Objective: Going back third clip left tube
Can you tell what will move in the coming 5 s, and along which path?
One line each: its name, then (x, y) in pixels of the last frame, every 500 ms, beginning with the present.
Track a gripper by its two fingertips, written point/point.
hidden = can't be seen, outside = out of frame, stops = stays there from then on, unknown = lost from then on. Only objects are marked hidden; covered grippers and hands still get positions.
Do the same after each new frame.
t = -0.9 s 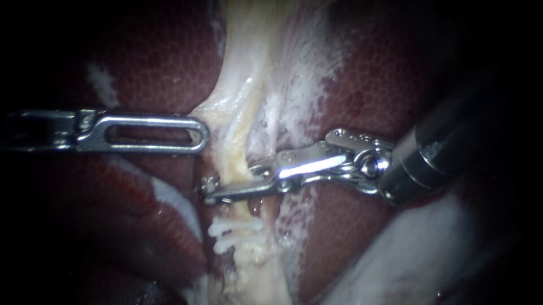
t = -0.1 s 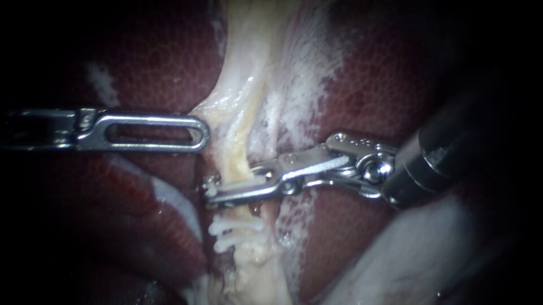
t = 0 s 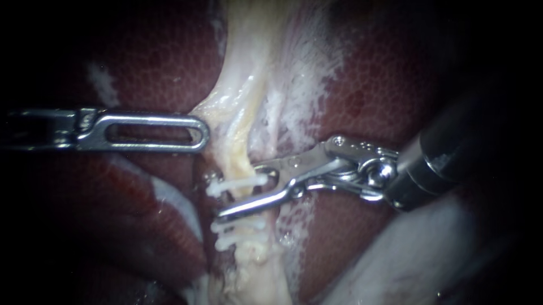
white surgical clip: (237, 184) (236, 179) (227, 182) (224, 183) (231, 179) (231, 178) (219, 183) (218, 184) (220, 184) (222, 182) (217, 181)
yellowish tissue tube: (237, 172) (238, 170) (232, 172) (229, 172) (233, 171) (233, 170) (224, 172) stops
right gripper: (208, 177)/(217, 218) (210, 169)/(218, 221) (201, 174)/(209, 227) (198, 175)/(207, 229) (204, 170)/(214, 223) (204, 169)/(215, 221) (191, 173)/(202, 228) (190, 175)/(200, 229) (192, 177)/(201, 228) (193, 176)/(204, 230) (188, 177)/(204, 233)

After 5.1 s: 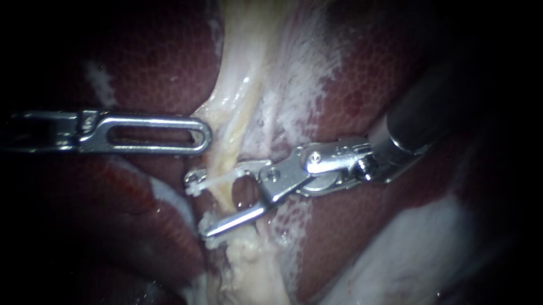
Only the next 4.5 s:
white surgical clip: (216, 181) (210, 181) (235, 181) (238, 180) (243, 177) (238, 181) (238, 181) (246, 180) (253, 179) (259, 179)
yellowish tissue tube: (222, 171) (218, 171) (237, 172) (239, 171) (243, 170) (241, 172) (241, 172) (247, 172) (253, 173) (258, 173)
left gripper: (211, 136)/(208, 140) (211, 136)/(208, 141) (212, 136)/(209, 140) (211, 136)/(207, 140) (211, 135)/(208, 139) (210, 135)/(206, 139) (210, 135)/(206, 139) (223, 139)/(220, 143) (236, 143)/(233, 146) (247, 146)/(243, 149)
right gripper: (186, 178)/(204, 234) (182, 179)/(199, 236) (193, 180)/(202, 225) (209, 171)/(222, 221) (249, 152)/(257, 207) (294, 147)/(304, 203) (324, 136)/(334, 196) (327, 138)/(337, 198) (330, 139)/(340, 199) (333, 141)/(343, 201)

